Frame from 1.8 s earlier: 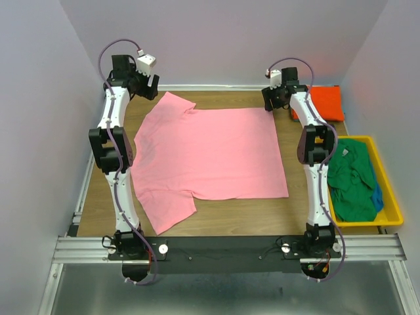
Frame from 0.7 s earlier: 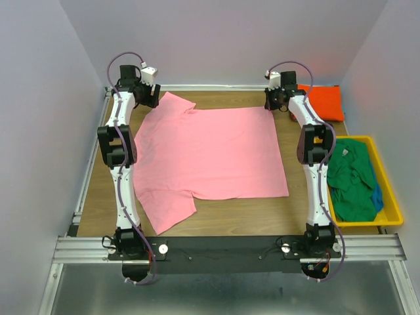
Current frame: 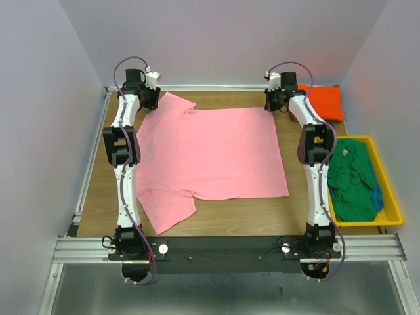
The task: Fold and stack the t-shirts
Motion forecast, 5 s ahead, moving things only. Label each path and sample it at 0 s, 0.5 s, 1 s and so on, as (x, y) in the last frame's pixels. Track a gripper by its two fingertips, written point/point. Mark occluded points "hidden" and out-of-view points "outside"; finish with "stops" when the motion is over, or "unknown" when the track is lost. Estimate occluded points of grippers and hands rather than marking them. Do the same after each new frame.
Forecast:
pink t-shirt: (203, 158) (203, 158) (203, 158) (203, 157) (202, 156) (202, 157) (202, 161) (201, 165) stops
robot's left gripper: (148, 103)/(156, 106) (153, 106)/(158, 107) (157, 106)/(157, 106) (152, 97)/(152, 97) (150, 100)/(150, 100) (147, 103)/(147, 103) (144, 113)/(144, 113) (145, 133)/(145, 133) (143, 128)/(143, 128) (141, 131)/(141, 131) (136, 117)/(143, 123)
robot's right gripper: (264, 109)/(264, 109) (265, 109)/(265, 109) (265, 110)/(265, 110) (267, 106)/(267, 106) (268, 103)/(268, 103) (270, 105)/(270, 105) (272, 113)/(272, 113) (271, 124)/(271, 124) (271, 126)/(271, 126) (272, 135)/(272, 135) (269, 130)/(276, 127)

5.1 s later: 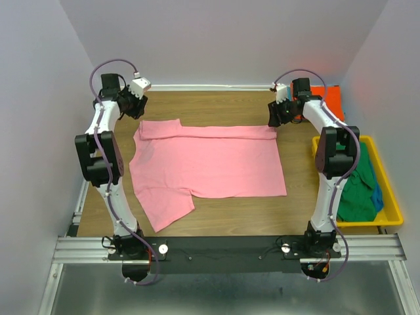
robot's left gripper: (135, 107)/(143, 113) (141, 115)/(149, 119) (143, 117)/(148, 120) (144, 118)/(147, 120) (144, 119)/(147, 120) (144, 119)/(147, 121) (146, 124)/(146, 124) (145, 123)/(145, 123) (143, 142)/(143, 142) (139, 156)/(141, 160) (150, 139)/(154, 150)
robot's right gripper: (269, 125)/(276, 122) (267, 127)/(273, 124) (267, 128)/(273, 125) (267, 128)/(273, 125) (267, 128)/(273, 125) (267, 127)/(273, 125) (267, 132)/(273, 129) (269, 137)/(272, 135) (272, 140)/(272, 140) (273, 145)/(275, 144) (274, 137)/(278, 134)

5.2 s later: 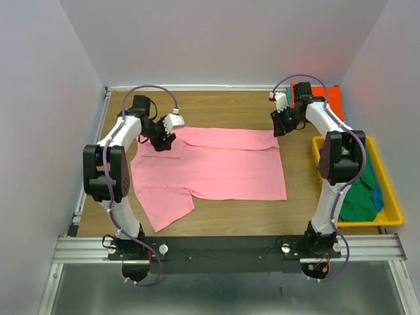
robot's left gripper: (167, 138)/(170, 149) (180, 147)/(183, 154) (180, 152)/(180, 153) (178, 152)/(178, 152) (176, 154)/(178, 158) (161, 142)/(164, 146) (135, 153)/(140, 156) (139, 151)/(143, 152) stops
robot's right gripper: (274, 136)/(278, 133) (273, 142)/(277, 139) (274, 145)/(278, 142) (274, 145)/(278, 143) (274, 140)/(279, 138) (264, 134)/(268, 133) (211, 141)/(215, 140) (189, 153)/(193, 153) (183, 155)/(188, 155) (179, 160)/(183, 160) (176, 160)/(181, 160)

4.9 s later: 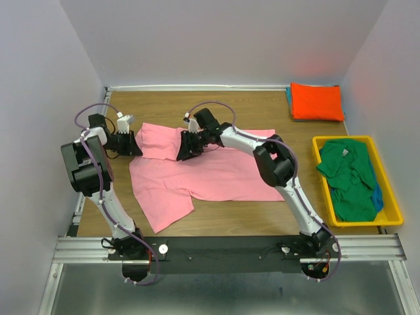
robot's left gripper: (141, 153)/(142, 153) (141, 153)/(142, 154) (141, 153)/(141, 153) (141, 154)/(141, 154) (141, 159)/(141, 159) (141, 159)/(142, 159) (138, 149)/(142, 150) (177, 148)/(180, 152) (177, 154)/(181, 158) (177, 158)/(179, 160) (179, 158)/(179, 158)
robot's right gripper: (177, 160)/(181, 160) (174, 161)/(178, 161) (175, 162)/(178, 162) (177, 163)/(180, 163) (185, 156)/(189, 156) (195, 150)/(199, 149) (215, 134)/(219, 133) (236, 133)/(240, 133) (237, 136)/(242, 136) stops

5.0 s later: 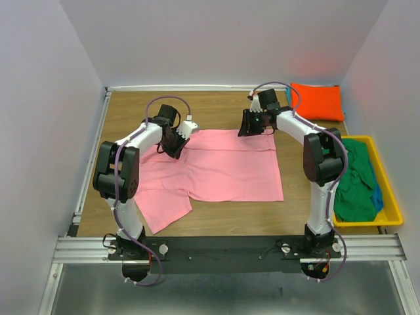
pink t-shirt: (199, 170) (199, 170) (199, 170) (206, 162) (209, 151) stops
robot's left gripper: (179, 158)/(179, 158) (181, 160)/(182, 161) (157, 131)/(160, 133) (148, 134)/(150, 134) (146, 117)/(153, 120) (144, 138)/(151, 148) (148, 160)/(152, 169) (149, 163)/(153, 172) (152, 165)/(155, 174) (153, 172)/(156, 181) (156, 181)/(157, 188)
robot's right gripper: (239, 135)/(243, 135) (239, 135)/(244, 135) (248, 137)/(252, 136) (257, 128)/(260, 126) (254, 121)/(269, 114) (270, 144)/(281, 130) (283, 181)/(285, 174) (284, 180)/(285, 175) (283, 177)/(285, 172) (285, 175)/(285, 174) (285, 174)/(285, 174)

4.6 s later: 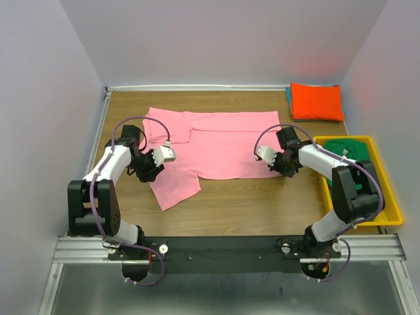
pink t-shirt: (209, 151) (209, 151) (209, 151) (209, 153) (214, 146) (215, 143) stops
robot's left gripper: (153, 173)/(155, 180) (155, 180)/(157, 187) (155, 183)/(155, 184) (151, 177)/(151, 177) (147, 162)/(147, 162) (152, 140)/(152, 140) (155, 136)/(155, 136) (155, 137)/(155, 137) (152, 138)/(152, 138) (132, 142)/(138, 149) (140, 153)/(145, 160)
robot's right gripper: (285, 174)/(285, 174) (285, 174)/(285, 174) (285, 174)/(285, 174) (289, 175)/(289, 175) (294, 169)/(294, 169) (291, 155)/(291, 155) (287, 148)/(287, 148) (285, 145)/(285, 145) (284, 145)/(284, 145) (291, 138)/(298, 133) (284, 154)/(292, 152)

